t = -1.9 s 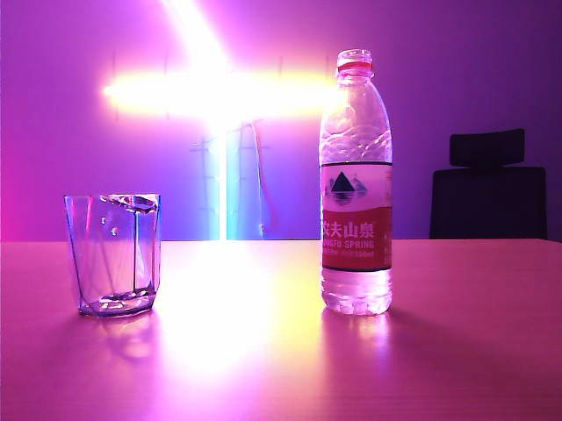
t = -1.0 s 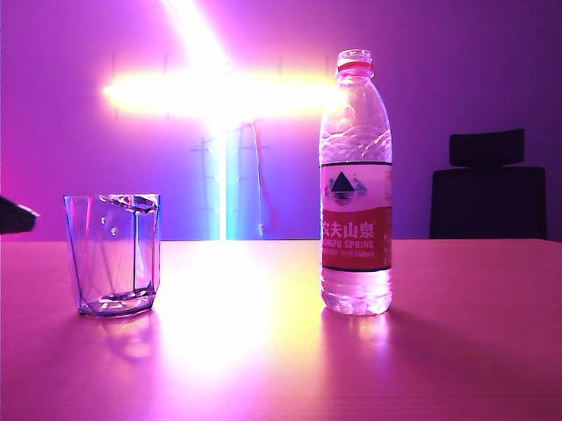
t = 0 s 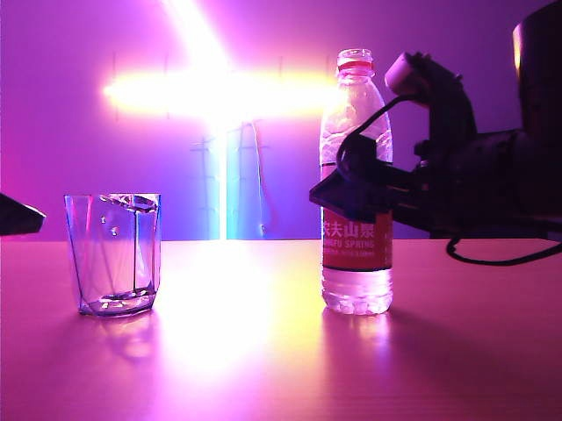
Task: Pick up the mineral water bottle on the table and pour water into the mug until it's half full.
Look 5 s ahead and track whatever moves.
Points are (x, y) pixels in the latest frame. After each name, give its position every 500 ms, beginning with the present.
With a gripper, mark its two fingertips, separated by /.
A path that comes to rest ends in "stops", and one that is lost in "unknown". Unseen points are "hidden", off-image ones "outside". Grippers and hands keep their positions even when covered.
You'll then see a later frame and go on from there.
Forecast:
clear water bottle with red label: (356, 184) (356, 184) (326, 135) (261, 153) (224, 168) (233, 161) (235, 157) (238, 157) (241, 157) stops
robot's left gripper: (42, 221)/(42, 221) (32, 194)/(32, 194) outside outside outside outside stops
robot's right gripper: (313, 198)/(373, 210) (318, 197)/(344, 202) (288, 158)/(314, 156) (224, 176)/(240, 157) (223, 209)/(229, 181) (242, 197)/(243, 167) (242, 187)/(239, 156) (244, 186)/(240, 155) (251, 185)/(246, 155) (254, 182)/(250, 151) (252, 182)/(252, 152)

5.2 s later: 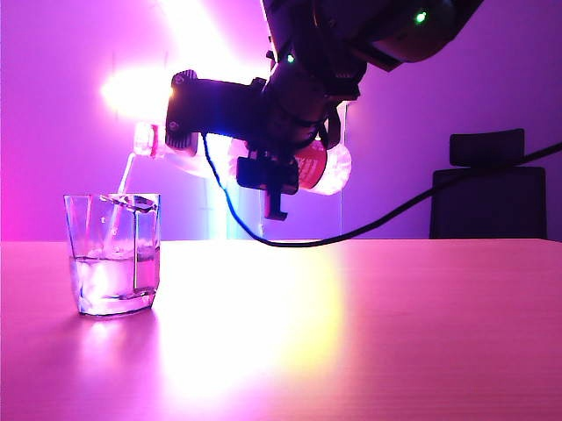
clear water bottle with red label: (244, 155) (254, 154) (292, 163) (324, 179) (340, 183) (347, 183) stops
robot's right gripper: (249, 185)/(251, 155) (241, 185)/(258, 162) (269, 198)/(301, 199) (288, 199)/(321, 203) (294, 221)/(360, 227) (331, 189)/(400, 206) (367, 128)/(419, 166) (412, 55)/(412, 55) (418, 42)/(419, 43) outside outside

